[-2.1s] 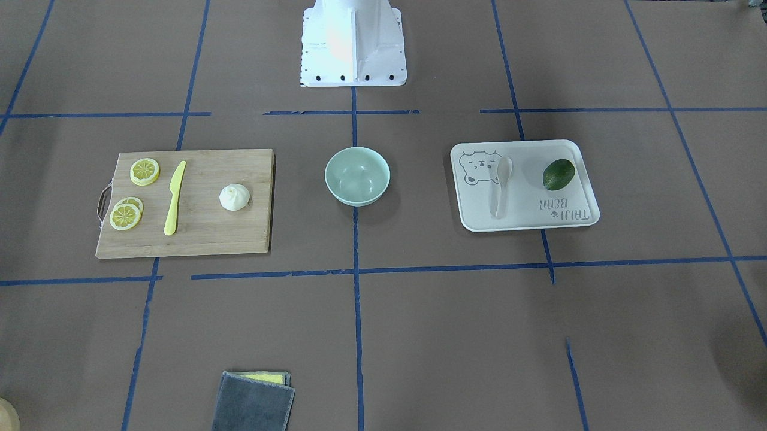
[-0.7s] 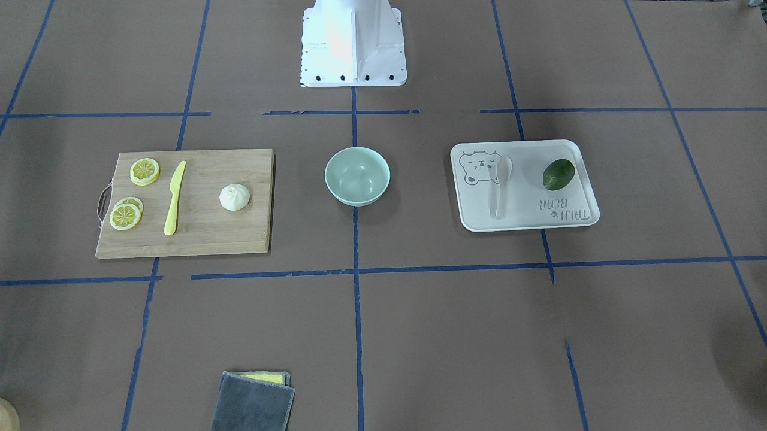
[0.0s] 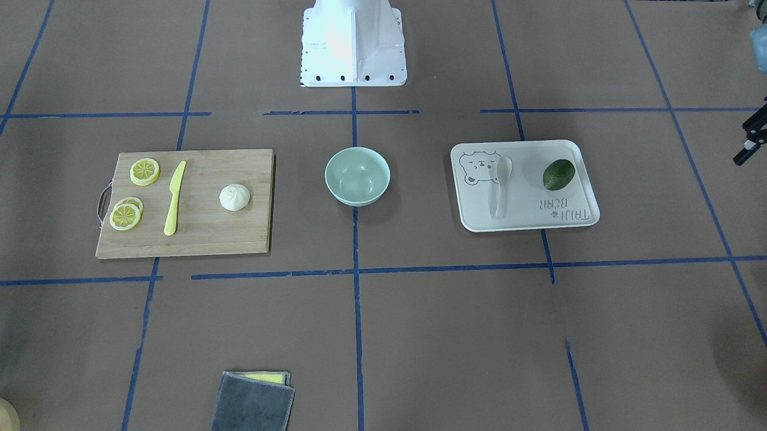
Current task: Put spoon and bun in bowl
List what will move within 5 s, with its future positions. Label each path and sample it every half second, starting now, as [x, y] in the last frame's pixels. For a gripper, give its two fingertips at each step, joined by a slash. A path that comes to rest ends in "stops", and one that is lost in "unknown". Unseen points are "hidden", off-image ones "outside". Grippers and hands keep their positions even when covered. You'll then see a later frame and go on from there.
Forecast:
white spoon: [501, 183] [501, 183] [501, 183] [501, 183] [501, 183] [501, 183] [499, 184] [492, 184] [452, 185] [411, 185] [379, 186]
robot's left gripper: outside/[739, 166] [650, 210]/[603, 187] [570, 216]/[528, 198] [536, 210]/[500, 199] [521, 206]/[491, 197] [519, 205]/[491, 197] [511, 206]/[497, 202] [504, 205]/[501, 204] [480, 204]/[478, 204] [419, 203]/[416, 204] [381, 193]/[379, 194]

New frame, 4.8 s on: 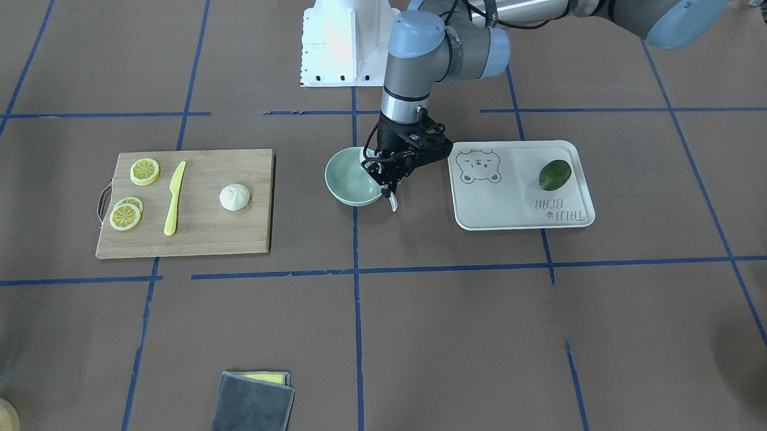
white spoon: [388, 186] [368, 186] stops
white bun: [235, 196] [235, 196] [235, 196] [235, 196] [235, 196] [235, 196] [235, 196] [235, 196] [235, 196] [235, 196] [259, 193]
robot's left gripper: [390, 195]/[387, 196] [389, 191]/[372, 196] [433, 187]/[389, 185] [599, 237]/[544, 218] outside/[758, 204] outside outside stops
robot's right gripper: outside outside outside outside outside [74, 166]/[16, 183] [197, 182]/[148, 192] [248, 192]/[209, 201] [254, 194]/[220, 202] [238, 198]/[232, 200] [257, 195]/[252, 196]

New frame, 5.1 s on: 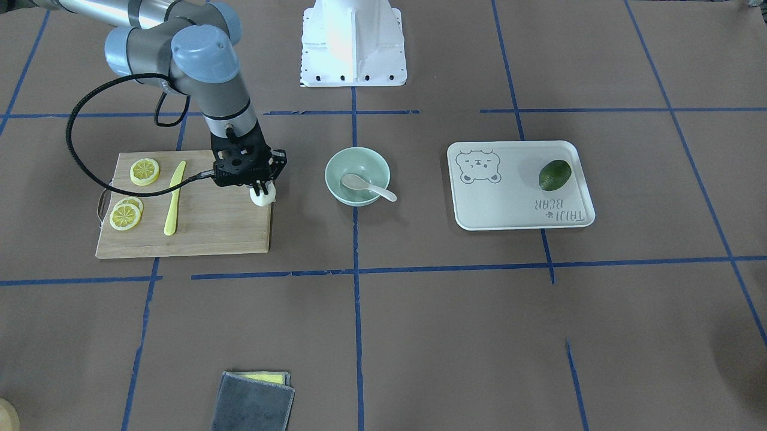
white bun: [262, 193] [317, 185] [351, 180] stops
robot's right gripper: [264, 194]/[259, 195] [341, 182]/[337, 182] [353, 181]/[350, 181] [368, 175]/[335, 177] [299, 196]/[248, 205] [58, 234]/outside outside outside outside outside outside

